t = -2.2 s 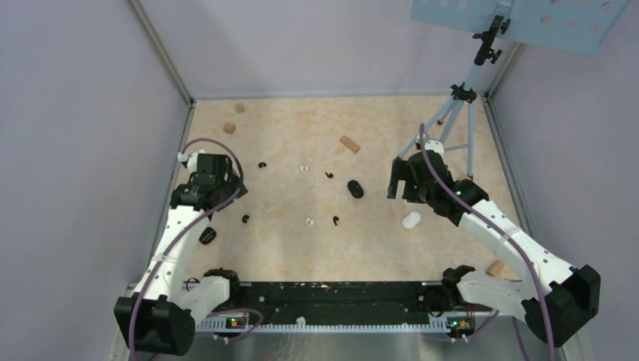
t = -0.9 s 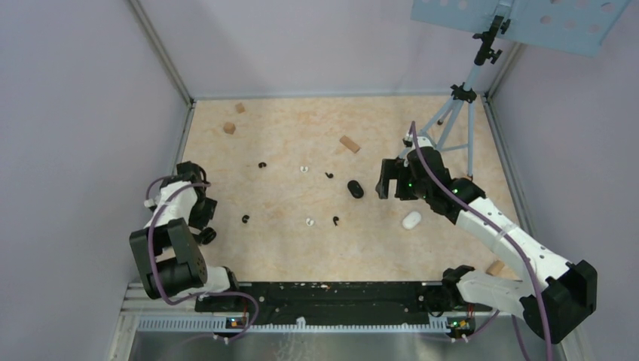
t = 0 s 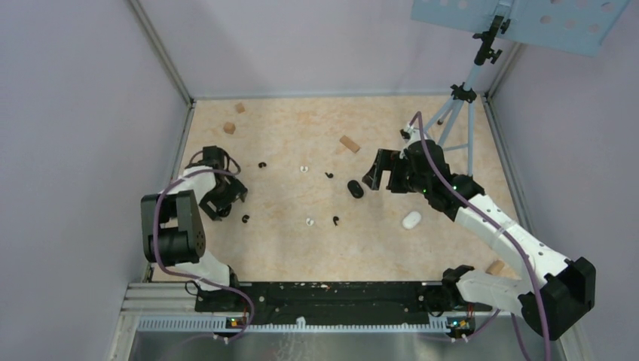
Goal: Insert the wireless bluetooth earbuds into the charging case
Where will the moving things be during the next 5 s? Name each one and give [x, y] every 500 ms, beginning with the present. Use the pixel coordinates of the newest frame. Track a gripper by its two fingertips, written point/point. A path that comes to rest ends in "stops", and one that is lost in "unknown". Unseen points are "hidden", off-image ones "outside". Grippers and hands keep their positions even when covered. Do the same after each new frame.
black charging case with gold trim: [224, 209] [229, 200] [233, 193] [233, 193] [235, 195] [237, 198] [265, 206] [298, 215] [321, 213] [338, 208] [339, 210]
robot's left gripper: [222, 219]/[242, 202] [244, 201]/[268, 192] [223, 205]/[247, 195] [224, 201]/[244, 186] [228, 200]/[242, 188] [232, 203]/[242, 195] [256, 199]/[268, 193] [292, 216]/[305, 214] [326, 217]/[338, 218] [336, 204]/[345, 211] [338, 207]/[345, 216]
robot's right gripper: [363, 179]/[389, 180] [370, 182]/[396, 184] [371, 187]/[397, 188] [374, 194]/[401, 192] [376, 202]/[403, 200] [374, 205]/[401, 201] [375, 201]/[401, 200] [374, 200]/[399, 202] [356, 204]/[376, 215] [366, 184]/[379, 200] [351, 192]/[363, 206]

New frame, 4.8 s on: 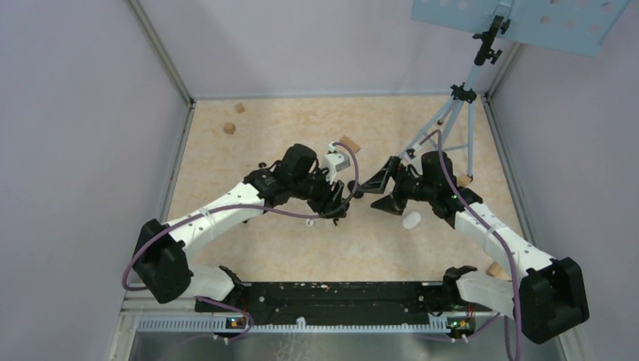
black charging case with gold trim: [339, 209] [338, 212] [337, 212] [337, 213] [338, 213] [342, 209] [346, 205] [350, 201] stops
robot's left gripper: [338, 206]/[345, 214] [337, 209]/[344, 218] [336, 209]/[343, 218] [335, 212]/[342, 222] [334, 212]/[341, 222] [332, 209]/[341, 222] [319, 197]/[337, 216] [308, 198]/[330, 200] [332, 205]/[344, 197] [341, 197]/[346, 188] [347, 199]/[350, 191]
robot's right gripper: [358, 189]/[370, 204] [343, 197]/[353, 210] [340, 203]/[348, 216] [337, 205]/[344, 215] [336, 206]/[341, 213] [337, 212]/[339, 216] [343, 208]/[345, 211] [355, 199]/[356, 203] [353, 196]/[355, 199] stops

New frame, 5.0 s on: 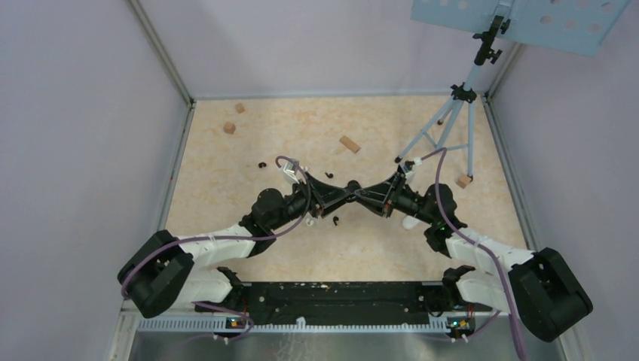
black charging case with gold trim: [349, 196] [349, 196] [348, 197] [349, 199] [350, 206] [350, 210] [350, 211] [349, 212] [352, 206] [356, 196] [352, 190]
robot's left gripper: [347, 199]/[350, 191] [349, 197]/[350, 194] [342, 196]/[343, 194] [343, 195]/[345, 195] [346, 206]/[347, 207] [346, 208]/[347, 209] [346, 209]/[347, 211] [346, 211]/[346, 212] [324, 182]/[335, 187] [316, 203]/[330, 194] [328, 203]/[337, 192]
robot's right gripper: [354, 192]/[354, 196] [354, 194]/[354, 198] [355, 196]/[358, 211] [355, 188]/[366, 196] [354, 199]/[357, 197] [355, 206]/[356, 204] [350, 209]/[351, 207] [348, 212]/[348, 212] [354, 208]/[356, 209] [359, 192]/[360, 194] [354, 189]/[354, 191]

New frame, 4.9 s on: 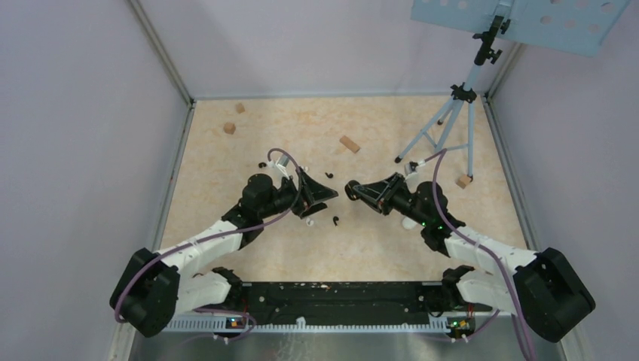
black charging case with gold trim: [352, 190] [349, 189] [348, 188] [346, 188] [345, 189] [344, 194] [342, 199] stops
robot's left gripper: [327, 204]/[337, 193] [339, 197]/[345, 186] [345, 188]/[347, 183] [344, 185]/[345, 184] [343, 185]/[343, 184] [339, 194]/[340, 193] [339, 193]/[340, 192] [339, 197]/[340, 196] stops
robot's right gripper: [354, 189]/[355, 191] [350, 187]/[351, 189] [348, 188]/[349, 190] [348, 187]/[347, 190] [349, 183]/[345, 191] [351, 188]/[350, 199] [349, 202]/[360, 204] [348, 204]/[353, 204] [342, 204]/[347, 205] stops

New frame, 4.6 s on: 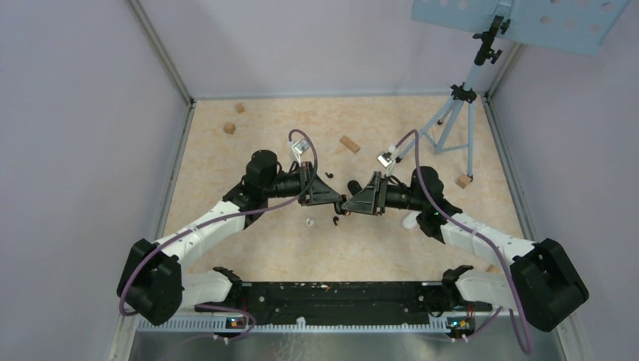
black charging case with gold trim: [341, 205] [341, 203] [340, 201] [339, 202] [338, 202] [338, 201] [338, 201] [306, 192] [296, 204] stops
robot's left gripper: [340, 198]/[341, 197] [336, 200]/[344, 194] [329, 198]/[338, 197] [333, 201]/[338, 200] [336, 201]/[339, 198] [337, 201]/[339, 199] [336, 200]/[337, 198] [300, 192]/[302, 190] [293, 203]/[294, 202] stops
robot's right gripper: [341, 206]/[344, 207] [342, 206]/[344, 207] [342, 204]/[343, 205] [340, 204]/[340, 206] [339, 203]/[338, 207] [340, 203]/[338, 207] [340, 202]/[338, 207] [340, 194]/[345, 199] [346, 217]/[358, 216] [339, 218]/[349, 219] [332, 217]/[340, 217]

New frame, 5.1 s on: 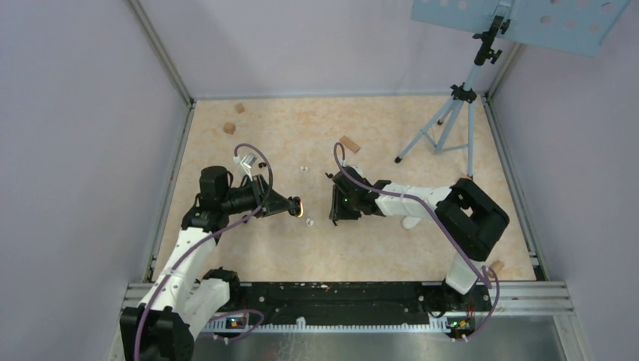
black charging case with gold trim: [296, 206] [296, 206] [296, 206] [299, 203] [302, 200] [306, 197] [307, 194] stops
black earbud: [335, 220] [335, 220] [335, 220] [332, 209] [329, 196] [326, 185] [316, 185] [308, 186] stops
robot's left gripper: [293, 205]/[294, 204] [293, 205]/[294, 204] [293, 206]/[295, 204] [295, 207]/[296, 206] [299, 202]/[300, 200] [302, 194]/[303, 192] [302, 192]/[302, 188] stops
robot's right gripper: [330, 217]/[338, 217] [333, 219]/[340, 219] [333, 218]/[337, 218] [333, 215]/[336, 215] [332, 193]/[336, 193] [325, 181]/[328, 181] [316, 178]/[318, 178] [308, 182]/[311, 182] stops

